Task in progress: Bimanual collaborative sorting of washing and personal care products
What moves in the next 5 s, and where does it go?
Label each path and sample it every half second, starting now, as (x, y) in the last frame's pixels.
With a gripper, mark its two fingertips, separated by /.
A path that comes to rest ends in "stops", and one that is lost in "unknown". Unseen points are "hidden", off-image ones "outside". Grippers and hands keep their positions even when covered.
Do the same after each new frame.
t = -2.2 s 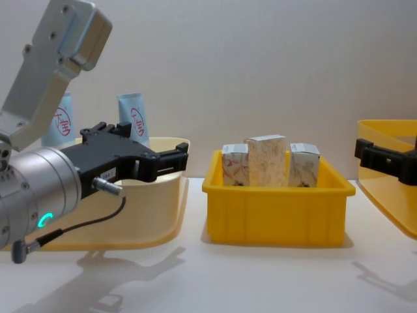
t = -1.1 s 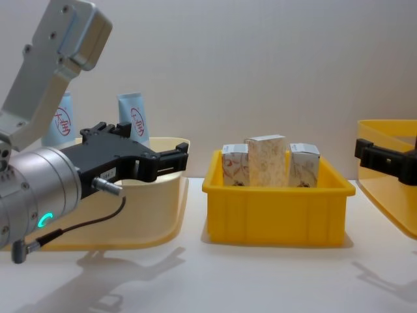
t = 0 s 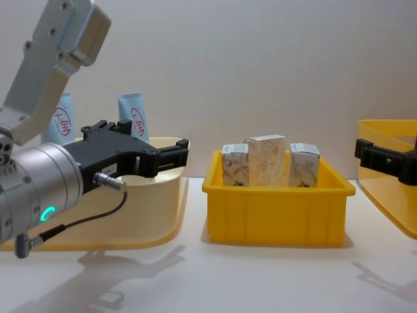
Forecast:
blue and white facial cleanser tube: (136, 148) (136, 148) (136, 148) (136, 148) (136, 148) (134, 148) (133, 148) (132, 144) (132, 126) (138, 81) (163, 52)
left gripper: (126, 125)/(184, 145) (112, 126)/(168, 141) (107, 127)/(161, 138) (109, 129)/(161, 137) (111, 131)/(162, 135) (118, 131)/(156, 135) (125, 132)/(149, 134) (131, 128)/(144, 129) (130, 106)/(143, 107) (134, 56)/(148, 55) (159, 23)/(171, 20)

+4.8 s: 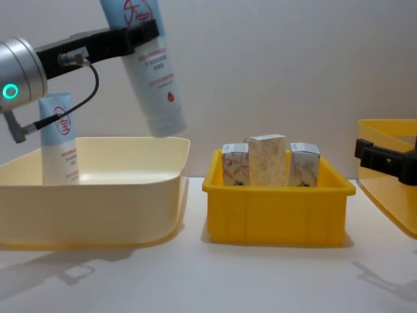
blue and white facial cleanser tube: (147, 57) (186, 45) (244, 57) (289, 78) (304, 87) (308, 89) stops
left gripper: (143, 31)/(156, 28) (182, 12)/(195, 8) (243, 17)/(256, 14) (293, 37)/(306, 34) (310, 46)/(322, 43) (314, 49)/(327, 47) stops
right gripper: (359, 148)/(416, 142) (359, 148)/(416, 142) (359, 148)/(416, 142) (362, 149)/(416, 142) (382, 151)/(416, 142) (411, 143)/(416, 132) (406, 116)/(416, 104) (395, 102)/(413, 92) (375, 110)/(401, 102) (339, 122)/(366, 105) (317, 131)/(346, 111)

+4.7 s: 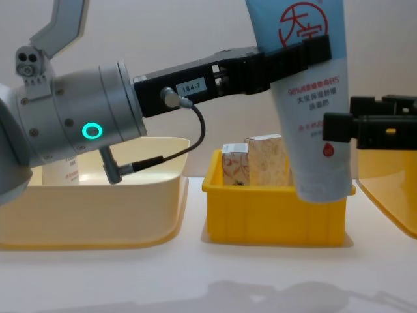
blue and white facial cleanser tube: (311, 90) (311, 90) (311, 90) (310, 91) (308, 92) (309, 94) (327, 90) (387, 82) hidden hidden hidden
left gripper: (316, 50)/(329, 48) (316, 50)/(329, 48) (316, 50)/(329, 48) (316, 50)/(329, 48) (316, 50)/(330, 48) (310, 48)/(339, 47) (302, 45)/(347, 48) stops
right gripper: (324, 127)/(352, 107) (313, 134)/(341, 114) (301, 141)/(331, 121) (299, 142)/(324, 124) (301, 140)/(318, 127) (302, 140)/(317, 128) (320, 137)/(335, 125) (380, 127)/(394, 117) outside outside outside

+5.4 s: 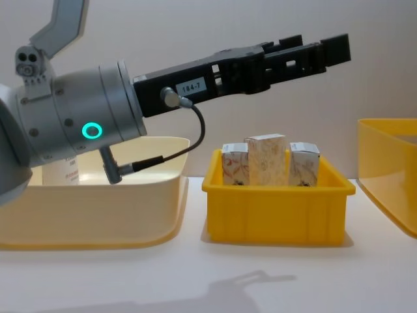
left gripper: (300, 44)/(348, 48) (300, 44)/(348, 48) (300, 44)/(348, 48) (300, 44)/(348, 48) (300, 44)/(348, 48) (299, 47)/(347, 51) (296, 51)/(344, 56) (281, 65)/(330, 71) (248, 92)/(299, 103) (214, 113)/(266, 128) (176, 123)/(230, 141)

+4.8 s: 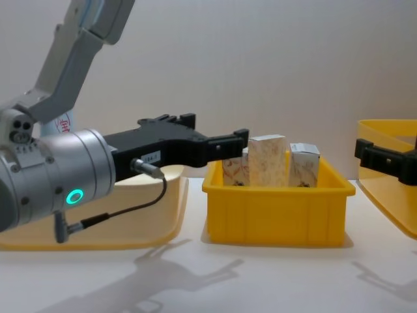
left gripper: (192, 121)/(245, 138) (152, 127)/(208, 147) (130, 128)/(188, 149) (126, 128)/(184, 149) stops
right gripper: (359, 148)/(416, 142) (359, 148)/(416, 142) (359, 148)/(416, 142) (348, 145)/(407, 139) (335, 142)/(394, 135) (321, 139)/(381, 132) (308, 146)/(367, 139) (294, 153)/(353, 146) (282, 159)/(340, 152) (276, 160)/(333, 153) (273, 160)/(324, 154)

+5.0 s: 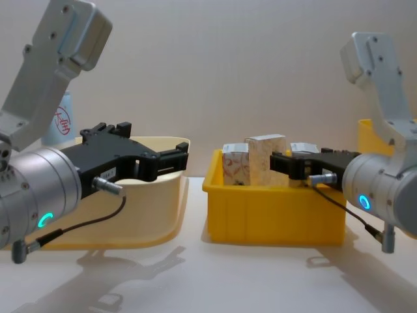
white soap box with grey pattern: (303, 179) (298, 179) (294, 161) (302, 97) (342, 55) hidden hidden hidden hidden hidden hidden
right gripper: (273, 160)/(324, 154) (281, 160)/(305, 156) (278, 140)/(302, 137) (289, 73)/(313, 73) (331, 26)/(355, 28) outside outside outside outside outside outside

